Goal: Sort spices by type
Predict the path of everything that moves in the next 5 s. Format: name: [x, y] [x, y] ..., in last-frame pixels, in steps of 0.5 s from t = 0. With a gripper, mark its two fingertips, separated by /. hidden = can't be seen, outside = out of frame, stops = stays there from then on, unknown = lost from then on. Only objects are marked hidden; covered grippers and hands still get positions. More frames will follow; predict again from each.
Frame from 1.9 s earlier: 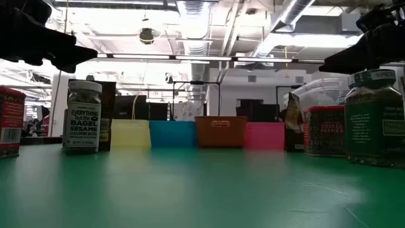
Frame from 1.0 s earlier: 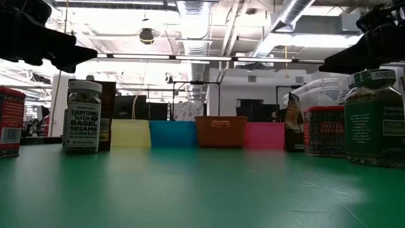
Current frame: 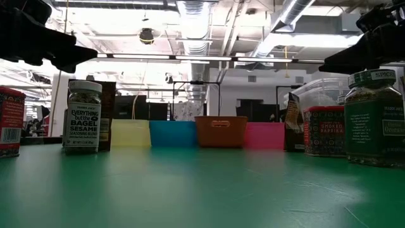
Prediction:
robot's left gripper: [93, 61]/[73, 53] [93, 56]/[74, 42] [95, 53]/[78, 34] [94, 57]/[78, 36] [99, 48]/[87, 29] [98, 31]/[89, 14] [100, 28]/[91, 12] [118, 16]/[114, 4] [138, 38]/[143, 36] [157, 58]/[164, 59] [152, 33]/[155, 23]
robot's right gripper: [323, 62]/[318, 69] [323, 62]/[318, 69] [322, 63]/[318, 70] [322, 63]/[318, 70] [318, 35]/[316, 58] [319, 21]/[315, 46] [305, 21]/[302, 50] [263, 19]/[265, 42] [228, 47]/[237, 61] [222, 56]/[231, 68] [209, 47]/[217, 59]

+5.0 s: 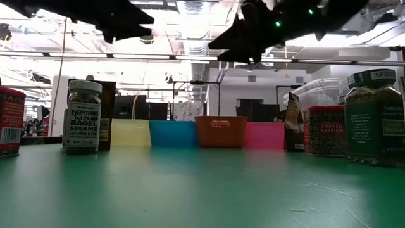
robot's left gripper: [150, 34]/[153, 24] [133, 34]/[134, 21] [132, 34]/[133, 23] [122, 44]/[122, 35] [114, 40]/[113, 31] [114, 39]/[118, 29] [107, 40]/[113, 32] [108, 48]/[111, 46] [106, 44]/[108, 40] stops
robot's right gripper: [208, 46]/[216, 58] [202, 13]/[212, 31] [169, 27]/[183, 47] [145, 14]/[161, 32] outside/[151, 21] [104, 35]/[125, 53] [108, 52]/[123, 66] [134, 62]/[144, 70] [250, 78]/[245, 76] [298, 91]/[283, 87] [300, 111]/[288, 106]

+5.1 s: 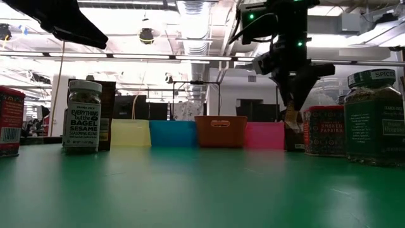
brown spice pouch: [299, 122] [279, 109] [260, 87] [263, 110] [268, 127] stops
brown spice pouch: [92, 115] [92, 115] [92, 115] [92, 115] [92, 115] [92, 115] [92, 115] [92, 115] [94, 117] [113, 98] [140, 82]
robot's left gripper: [106, 45]/[108, 40] [106, 45]/[108, 39] [108, 43]/[109, 36] [108, 43]/[110, 37] [106, 47]/[109, 41] [104, 50]/[102, 40] [95, 70]/[93, 64] [86, 86]/[83, 85] [84, 87]/[84, 87] [104, 69]/[104, 69] [135, 59]/[135, 59]
robot's right gripper: [298, 111]/[288, 106] [281, 94]/[281, 94] [261, 74]/[261, 74] [263, 102]/[263, 102] [266, 113]/[265, 110] [251, 86]/[251, 81] [214, 54]/[215, 55] [203, 35]/[202, 38] [189, 22]/[190, 31] [159, 25]/[162, 34] [150, 13]/[154, 25]

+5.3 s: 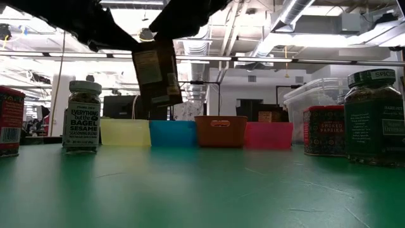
brown spice pouch: [157, 73] [159, 69] [178, 73] [217, 78] [246, 81] [254, 103] [253, 119] [256, 124] stops
robot's left gripper: [142, 48]/[142, 48] [145, 39]/[145, 39] [143, 43]/[143, 39] [143, 37]/[144, 28] [140, 36]/[140, 28] [140, 39]/[140, 31] [140, 40]/[140, 32] [139, 42]/[139, 35] [131, 50]/[131, 43] [105, 57]/[104, 49] outside
robot's right gripper: [150, 29]/[154, 39] [151, 35]/[153, 41] [164, 53]/[164, 53] [214, 65]/[214, 65] [243, 66]/[243, 66] [250, 90]/[250, 90] [250, 105]/[251, 105] [248, 111]/[257, 109] [255, 66]/[263, 69] [250, 49]/[251, 57] [240, 53]/[243, 59]

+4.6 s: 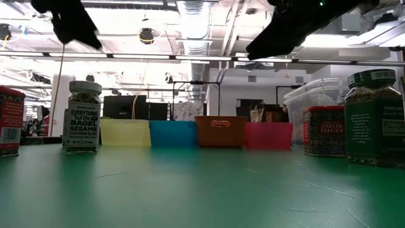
red smoked paprika tin: [327, 131] [327, 131] [327, 131] [327, 131] [327, 131] [314, 124] [268, 93] [229, 78] [219, 103] [221, 126] [221, 132]
robot's left gripper: [100, 45]/[96, 32] outside [36, 36]/[30, 16] [52, 41]/[46, 25] [56, 44]/[47, 28] [71, 45]/[66, 33] [89, 42]/[86, 33] [94, 53]/[90, 46] stops
robot's right gripper: [246, 50]/[247, 58] [240, 52]/[243, 59] [276, 64]/[268, 70] [303, 93]/[293, 96] [328, 120]/[312, 121] [320, 137]/[310, 136] [258, 90]/[255, 93] [223, 75]/[225, 78] [214, 108]/[215, 107] [219, 124]/[220, 123] [215, 116]/[217, 115]

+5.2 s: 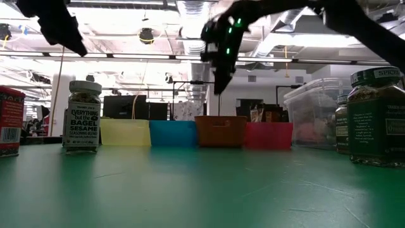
red smoked paprika tin: [6, 122] [6, 122] [6, 122] [6, 122] [6, 122] [6, 122] [6, 121] [25, 102] [78, 59] [137, 62] [151, 112]
robot's left gripper: [85, 53]/[81, 42] [44, 67]/[36, 50] [27, 73]/[14, 59] [26, 79]/[3, 59] [11, 98]/outside [16, 102]/outside outside outside [81, 59]/[62, 47] [146, 73]/[141, 68] [156, 120]/[149, 120]
robot's right gripper: [213, 95]/[217, 94] [202, 35]/[204, 41] [200, 25]/[202, 31] [201, 36]/[203, 40] [201, 40]/[204, 43] [200, 39]/[203, 42] [201, 39]/[204, 43] [209, 43]/[211, 47] [218, 46]/[219, 49] [243, 29]/[247, 34] [263, 45]/[265, 49]

